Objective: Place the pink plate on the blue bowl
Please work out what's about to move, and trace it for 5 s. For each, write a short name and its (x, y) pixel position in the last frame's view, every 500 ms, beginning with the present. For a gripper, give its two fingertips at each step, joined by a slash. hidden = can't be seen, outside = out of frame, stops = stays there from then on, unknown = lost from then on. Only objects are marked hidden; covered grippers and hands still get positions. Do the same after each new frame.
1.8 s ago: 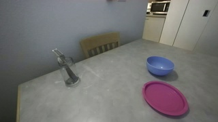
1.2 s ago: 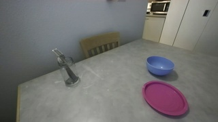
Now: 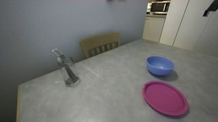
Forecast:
gripper: (210, 9)/outside (188, 39)/(164, 32) (170, 51)/(149, 42) (171, 55)/(149, 47) (158, 68)/(138, 62) (148, 78)/(130, 74) (150, 80)/(132, 75) (150, 81)/(132, 75) (151, 84)/(134, 78) (152, 88)/(134, 83) (150, 91)/(137, 87)

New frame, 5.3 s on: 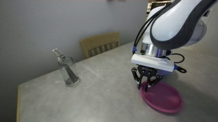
pink plate: (162, 96) (163, 96) (162, 93) (159, 88) (155, 81) (152, 73) (154, 67) (156, 63) (159, 61) (161, 59) (163, 61)
gripper: (146, 90)/(140, 88) (144, 89)/(141, 89) (144, 88)/(141, 88) (140, 84)/(138, 84) (136, 77)/(134, 77) (135, 68)/(133, 68) (137, 62)/(135, 61) (141, 59)/(139, 59) (144, 57)/(142, 56) (148, 54)/(146, 54) (150, 57)/(148, 57)

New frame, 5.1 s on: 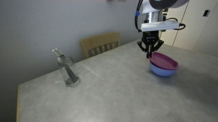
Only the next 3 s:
pink plate: (163, 61) (167, 63) stops
blue bowl: (164, 66) (168, 68) stops
gripper: (150, 58)/(148, 58) (152, 61)/(150, 62) (153, 63)/(151, 63) (154, 63)/(150, 63) (159, 61)/(146, 62) (164, 56)/(147, 57) (166, 55)/(148, 56)

